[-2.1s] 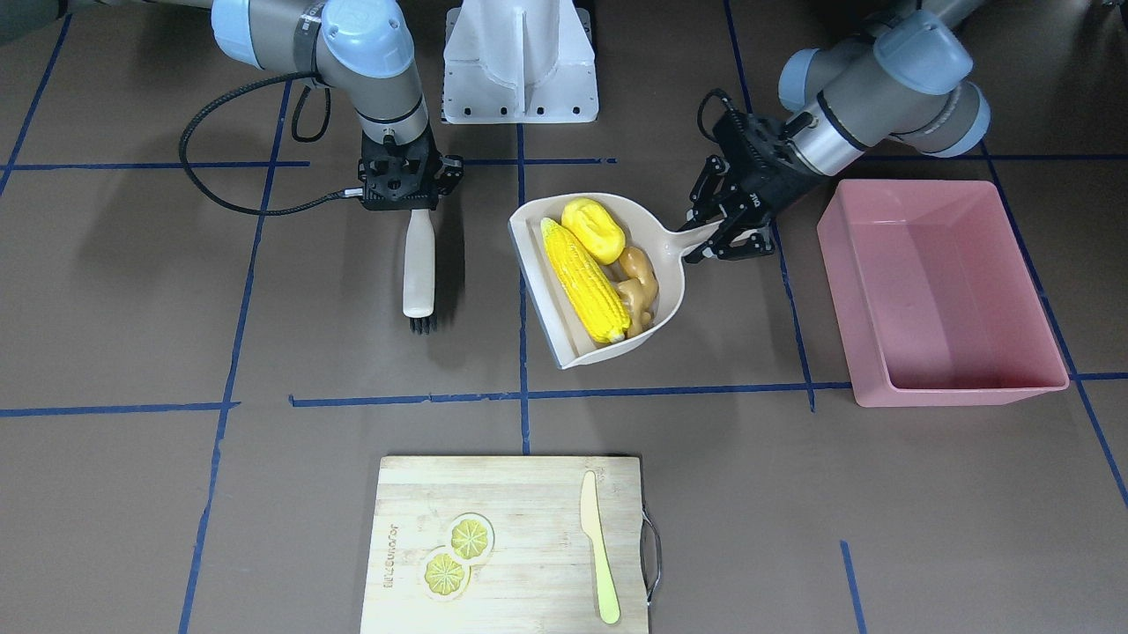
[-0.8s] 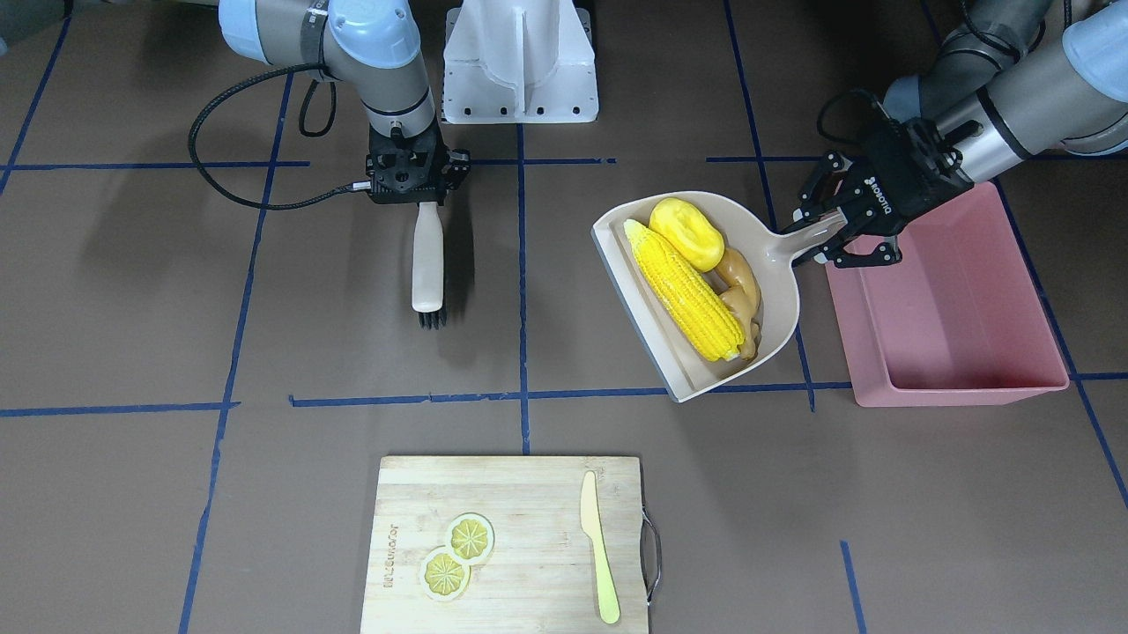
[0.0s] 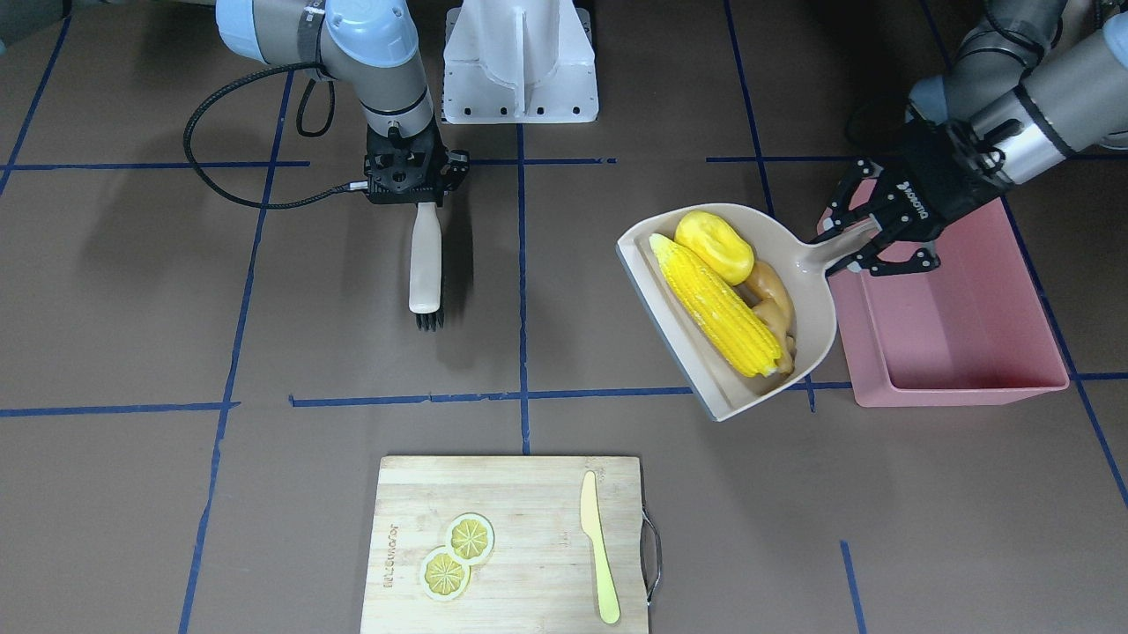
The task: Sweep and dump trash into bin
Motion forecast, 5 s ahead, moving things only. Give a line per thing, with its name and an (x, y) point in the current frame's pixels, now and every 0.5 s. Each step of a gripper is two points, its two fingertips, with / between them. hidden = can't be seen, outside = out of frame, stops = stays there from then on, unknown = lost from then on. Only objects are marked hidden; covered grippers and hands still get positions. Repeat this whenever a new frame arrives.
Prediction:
white dustpan: (740, 305) (849, 335) (957, 365) (1027, 381) (1056, 382) (1071, 381) (1087, 379) (1087, 368) (1078, 350) (1083, 333) (1096, 317)
yellow corn cob: (717, 306) (821, 335) (924, 363) (992, 377) (1022, 379) (1035, 378) (1049, 377) (1043, 367) (1025, 349) (986, 342) (936, 340)
yellow oval potato: (714, 247) (817, 278) (921, 310) (988, 326) (1017, 328) (1032, 329) (1048, 331) (1049, 320) (1039, 301) (1008, 297) (964, 300)
brown ginger root: (770, 313) (877, 342) (984, 371) (1054, 386) (1085, 387) (1100, 384) (1115, 380) (1111, 366) (1095, 345) (1055, 327) (1002, 310)
robot's left gripper: (826, 277)/(812, 254) (942, 329)/(924, 306) (1055, 351)/(1037, 328) (1107, 352)/(1087, 330) outside/(1118, 330) outside outside outside outside outside outside

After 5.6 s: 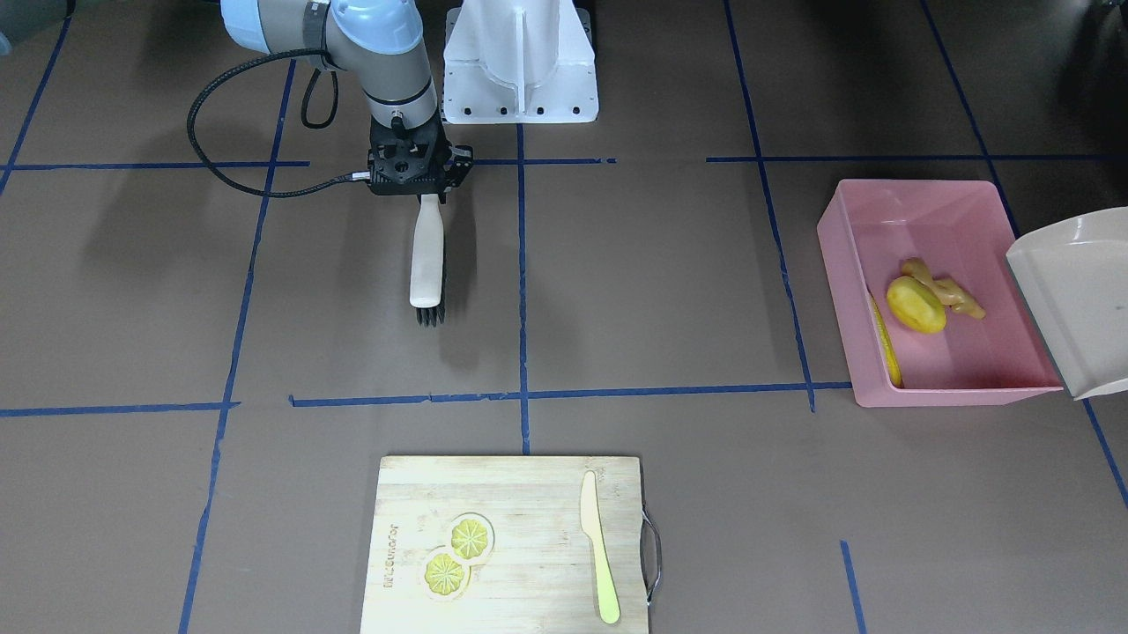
white dustpan: (1110, 299) (1066, 308) (1022, 317) (871, 288) (700, 251) (633, 245) (606, 245) (596, 248) stops
white brush with black bristles: (428, 250) (429, 249) (430, 249) (429, 246) (428, 243) (427, 243) (426, 243) (426, 243) (399, 253) (364, 265) (329, 278)
robot's left gripper: outside outside outside/(1108, 247) (931, 256)/(916, 233) (770, 241)/(762, 219) (682, 240)/(678, 220) (648, 250)/(646, 231) (648, 262)/(643, 223) (702, 267)/(685, 210) (878, 279)/(833, 222) (1107, 304)/(1034, 261)
robot's right gripper: (442, 206)/(425, 206) (443, 205)/(426, 206) (443, 205)/(426, 205) (443, 202)/(426, 202) (444, 200)/(427, 200) (442, 200)/(426, 200) (442, 200)/(425, 201) (442, 200)/(426, 200) (440, 202)/(423, 203) (414, 209)/(397, 210) (350, 227)/(331, 228)

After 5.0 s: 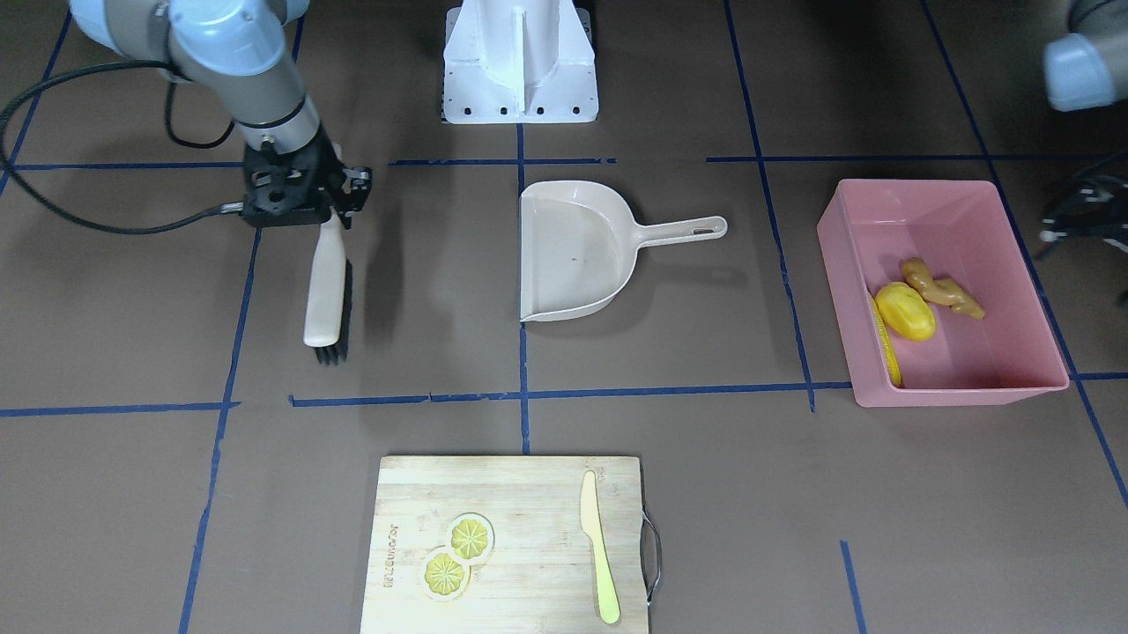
white brush with black bristles: (328, 278) (231, 281) (134, 285) (53, 287) (35, 285) (51, 278) (59, 276) stops
robot's left gripper: (1113, 303)/(1039, 261) outside outside outside stops
robot's right gripper: (348, 228)/(329, 229) (254, 251)/(234, 253) (124, 251)/(103, 254) (73, 243)/(53, 245) (63, 246)/(46, 246) (79, 241)/(61, 242) (81, 239)/(26, 244) outside outside outside outside

